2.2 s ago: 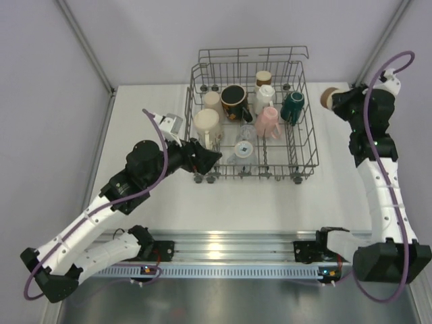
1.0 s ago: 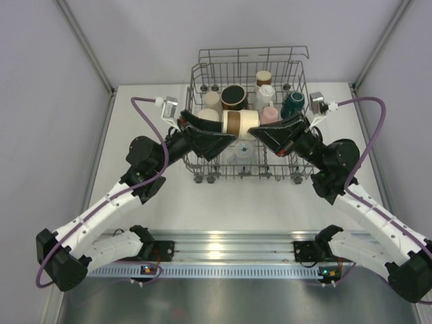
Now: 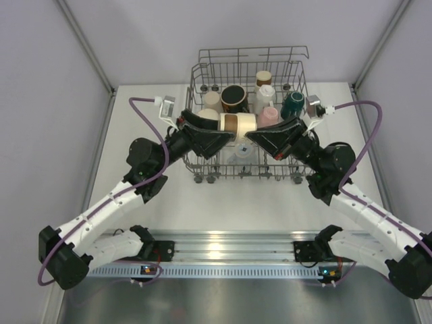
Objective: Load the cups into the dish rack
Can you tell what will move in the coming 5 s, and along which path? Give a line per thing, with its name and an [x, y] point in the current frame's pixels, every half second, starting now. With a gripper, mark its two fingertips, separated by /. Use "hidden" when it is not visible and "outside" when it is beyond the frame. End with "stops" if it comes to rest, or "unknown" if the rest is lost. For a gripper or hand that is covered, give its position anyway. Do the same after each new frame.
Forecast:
cream cup with brown band: [238, 126] [240, 125] [243, 102] [243, 87] [239, 77] [239, 73] [241, 72] [240, 71] [240, 74] stops
robot's left gripper: [230, 123]/[235, 132] [234, 123]/[238, 131] [231, 99]/[245, 106] [233, 79]/[252, 84] [226, 69]/[244, 72] [227, 71]/[244, 71] [229, 70]/[245, 70] [228, 70]/[244, 69] [229, 75]/[243, 73] stops
robot's right gripper: [247, 132]/[247, 132] [246, 136]/[245, 132] [252, 153]/[262, 138] [265, 169]/[281, 154] [274, 174]/[292, 160] [273, 176]/[291, 162] [272, 175]/[291, 162] [271, 175]/[290, 161] stops

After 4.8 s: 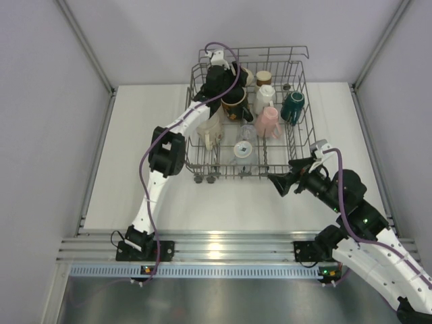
robot's left gripper: [231, 77]/[245, 75] [232, 75]/[246, 72] [232, 71]/[246, 68] [231, 75]/[245, 73] [231, 74]/[246, 71] [231, 75]/[246, 73] [233, 63]/[248, 62] [213, 69]/[224, 69] [233, 92]/[233, 92] [240, 99]/[240, 99] [239, 98]/[239, 98]
robot's right gripper: [269, 173]/[288, 161] [269, 173]/[288, 161] [270, 173]/[289, 160] [270, 172]/[290, 160] [272, 171]/[292, 159] [272, 171]/[293, 159] [272, 163]/[290, 153] [273, 78]/[273, 78] [251, 77]/[251, 77] [248, 85]/[248, 85] [249, 81]/[249, 81]

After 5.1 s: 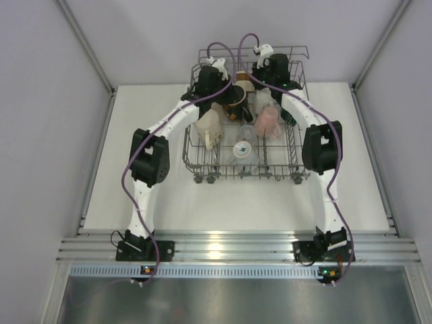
robot's left gripper: [238, 97]/[238, 97] [241, 97]/[241, 97] [243, 96]/[243, 96] [244, 95]/[244, 95] [244, 95]/[244, 95] [245, 92]/[245, 92] [216, 70]/[223, 69] [188, 87]/[198, 86] [192, 95]/[201, 94] [193, 96]/[201, 95] [202, 102]/[202, 102]
robot's right gripper: [249, 80]/[249, 80] [245, 69]/[245, 69] [248, 71]/[248, 71] [247, 77]/[247, 77] [245, 80]/[245, 80] [249, 66]/[258, 69] [252, 54]/[257, 61] [246, 66]/[250, 73] [245, 79]/[249, 85] stops

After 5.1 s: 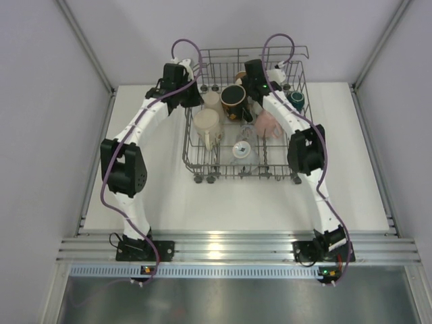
cream cup with brown band: [244, 82] [244, 81] [244, 80] [245, 74] [246, 73] [247, 73] [246, 60] [244, 57] [242, 65] [243, 71] [244, 64]
robot's left gripper: [202, 102]/[202, 102] [204, 101]/[204, 101] [204, 101]/[204, 101] [205, 101]/[205, 101] [204, 100]/[204, 100] [203, 97]/[203, 97] [194, 85]/[205, 83] [193, 56]/[200, 44] [225, 64]/[231, 54] [233, 69]/[239, 59] [235, 59]/[240, 51]
robot's right gripper: [244, 80]/[246, 85] [245, 82]/[247, 86] [245, 82]/[246, 84] [244, 78]/[244, 78] [245, 76]/[245, 76] [247, 73]/[247, 73] [246, 62]/[246, 62] [249, 60]/[249, 60] [249, 71]/[249, 71] [248, 75]/[248, 75] [248, 79]/[248, 79]

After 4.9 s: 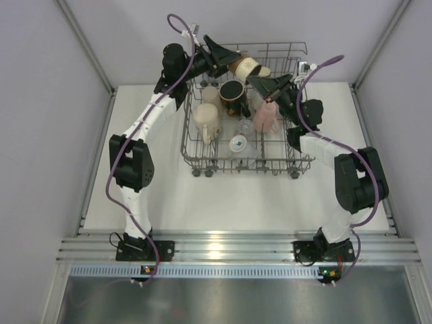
cream cup with brown band: [244, 67] [242, 52] [238, 64] [235, 69] [236, 67] [237, 66] [237, 66] [238, 67] [240, 70] [241, 73] [243, 76]
robot's left gripper: [235, 63]/[240, 55] [229, 47]/[239, 43] [220, 54]/[235, 55] [225, 64]/[240, 67] [224, 61]/[239, 65] [225, 60]/[241, 64] [226, 61]/[242, 65] [226, 62]/[242, 66] [230, 65]/[246, 69] [232, 61]/[250, 66] [233, 66]/[250, 72]
robot's right gripper: [248, 76]/[248, 77] [252, 100]/[255, 104] [259, 103]/[266, 104] [257, 107]/[265, 109] [256, 109]/[264, 111] [259, 107]/[266, 110] [263, 104]/[268, 109] [264, 102]/[269, 107] [264, 102]/[268, 107] [266, 100]/[269, 106] [268, 95]/[273, 99]

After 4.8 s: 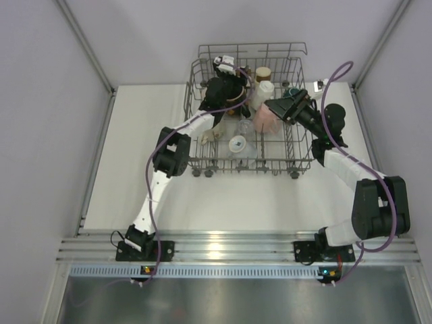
cream cup with brown band: [242, 75] [243, 76] [243, 76] [243, 76] [244, 76] [244, 76] [244, 76] [244, 76] [247, 78] [254, 87] [256, 91]
wire dish rack: [248, 111] [248, 111] [248, 111] [248, 111] [248, 111] [248, 111] [248, 111] [248, 111] [249, 113] [252, 124] [252, 129]
robot's left gripper: [231, 63]/[248, 67] [235, 54]/[253, 59] [192, 60]/[211, 61] [168, 95]/[183, 93] [180, 103]/[194, 102] [187, 103]/[188, 103] [187, 103]/[189, 103] [188, 103]/[189, 103] [188, 103]/[190, 102] [191, 108]/[192, 108] [190, 110]/[192, 110]
robot's right gripper: [266, 101]/[270, 106] [277, 60]/[277, 60] [252, 68]/[252, 68] [242, 82]/[242, 82] [243, 80]/[243, 80] [263, 68]/[271, 68] [315, 75]/[327, 79] [304, 89]/[309, 91] [304, 92]/[304, 92] [312, 110]/[312, 110] [307, 115]/[317, 119]

